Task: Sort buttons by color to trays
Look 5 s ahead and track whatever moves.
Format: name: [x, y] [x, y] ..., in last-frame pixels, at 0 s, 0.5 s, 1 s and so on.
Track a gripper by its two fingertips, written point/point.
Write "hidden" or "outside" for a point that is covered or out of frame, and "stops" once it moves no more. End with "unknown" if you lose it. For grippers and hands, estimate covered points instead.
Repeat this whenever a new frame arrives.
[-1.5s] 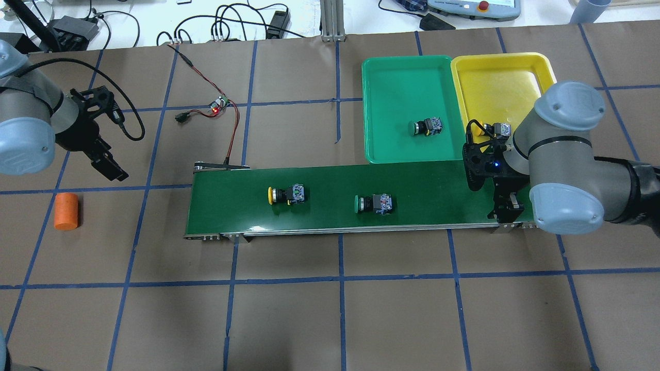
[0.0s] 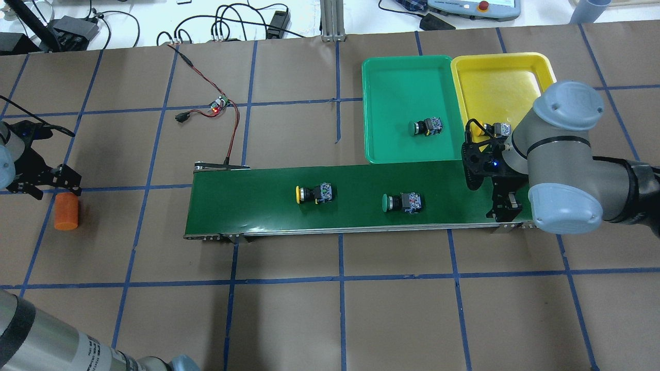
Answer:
plain orange cylinder: [66, 211] [68, 202] [70, 193] [104, 182] [167, 170] [229, 159] [241, 173] [252, 188] [262, 197] [271, 194] [279, 193]
yellow push button: [315, 194] [324, 193] [333, 193] [342, 192] [350, 192] [359, 192] [368, 191] [377, 191] [386, 191] [395, 190] [404, 190]
green push button: [402, 203] [412, 203] [421, 202] [431, 202] [440, 201] [449, 201] [456, 195] [464, 190] [469, 175] [467, 139] [463, 119]
robot's left gripper: [44, 197]/[80, 193] [52, 207]/[84, 203] [63, 202]/[81, 200] [95, 158]/[111, 164] [172, 137]/[183, 151] [234, 148]/[240, 167] [251, 177]/[251, 196] [257, 187]/[256, 207] [262, 168]/[262, 203] [256, 133]/[269, 171] [221, 105]/[248, 136]
robot's right gripper: [490, 213]/[482, 176] [489, 215]/[482, 178] [489, 214]/[482, 177] [484, 215]/[477, 178] [481, 216]/[473, 179] [479, 216]/[472, 179] [476, 215]/[470, 182] [474, 211]/[470, 185] [481, 181]/[479, 165] [482, 126]/[481, 111] [462, 125]/[460, 110]

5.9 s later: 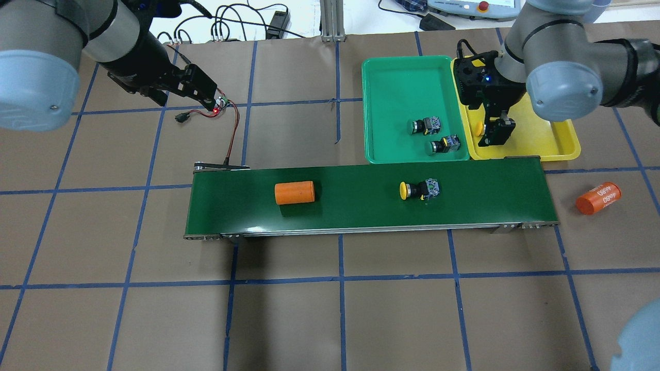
plain orange cylinder: [295, 193] [303, 192] [312, 191] [321, 191] [330, 191] [339, 190] [348, 190] [357, 190] [367, 189] [376, 189] [386, 189]
yellow push button: [419, 190] [427, 189] [436, 188] [446, 188] [455, 188] [463, 182] [471, 173] [478, 163] [497, 123] [504, 122] [506, 129]
robot's left gripper: [168, 102]/[212, 106] [155, 112]/[205, 111] [140, 134]/[195, 134] [137, 135]/[192, 136] [140, 125]/[194, 124] [138, 125]/[193, 121] [138, 120]/[194, 117] [143, 122]/[198, 118] [145, 121]/[200, 117] [141, 119]/[196, 114] [127, 118]/[184, 114]
robot's right gripper: [483, 144]/[474, 110] [494, 189]/[486, 153] [489, 200]/[482, 164] [488, 201]/[482, 164] [487, 201]/[481, 164] [486, 202]/[480, 165] [484, 199]/[480, 173] [487, 178]/[484, 162] [502, 122]/[500, 106] [516, 123]/[513, 108] [526, 132]/[518, 100]

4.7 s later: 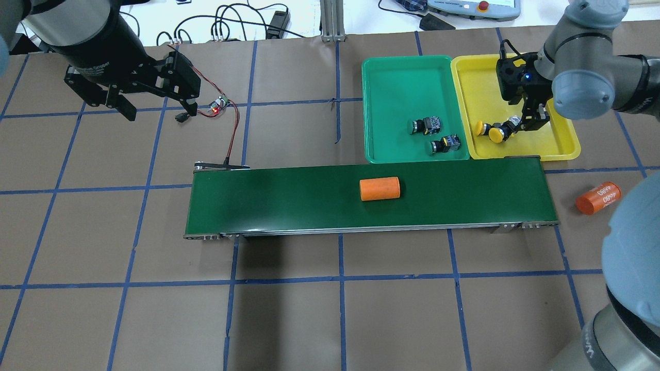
plain orange cylinder: [379, 189] [389, 188] [398, 188] [408, 187] [417, 187] [426, 187] [436, 187] [444, 186] [453, 185] [462, 185] [470, 184]
robot's left gripper: [137, 116]/[193, 111] [122, 120]/[180, 116] [116, 119]/[175, 116] [116, 117]/[174, 113] [109, 113]/[169, 110] [109, 116]/[169, 113] [105, 120]/[166, 117] [110, 132]/[170, 129] stops
robot's right gripper: [520, 128]/[514, 104] [526, 135]/[518, 102] [521, 153]/[516, 117] [501, 137]/[509, 99] [469, 116]/[497, 82] [461, 103]/[513, 91] [467, 94]/[527, 92] [465, 103]/[524, 101] [462, 94]/[519, 92] [459, 86]/[515, 83] [459, 85]/[515, 83]

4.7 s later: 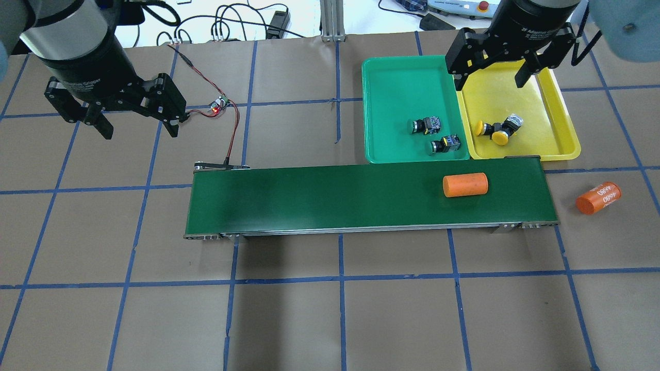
plain orange cylinder: [465, 184] [474, 184] [483, 184] [492, 183] [500, 183] [509, 183] [518, 182] [527, 181] [535, 181] [545, 181] [559, 182]
robot's left gripper: [114, 135]/[174, 132] [112, 135]/[172, 132] [111, 135]/[171, 132] [111, 135]/[171, 133] [111, 134]/[171, 132] [111, 136]/[171, 133] [110, 135]/[170, 132] [110, 135]/[170, 132] [121, 116]/[180, 111] [140, 113]/[196, 106] [138, 113]/[195, 107]

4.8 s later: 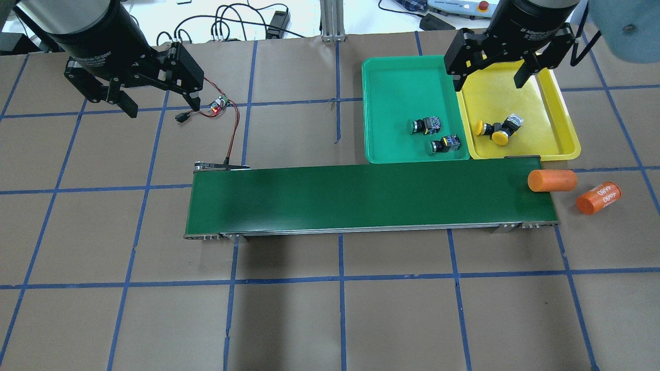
plain orange cylinder: [552, 180] [574, 185] [592, 190] [600, 197] [605, 201] stops
orange cylinder with white print: [598, 198] [602, 202] [608, 206] [616, 213] [622, 218] stops

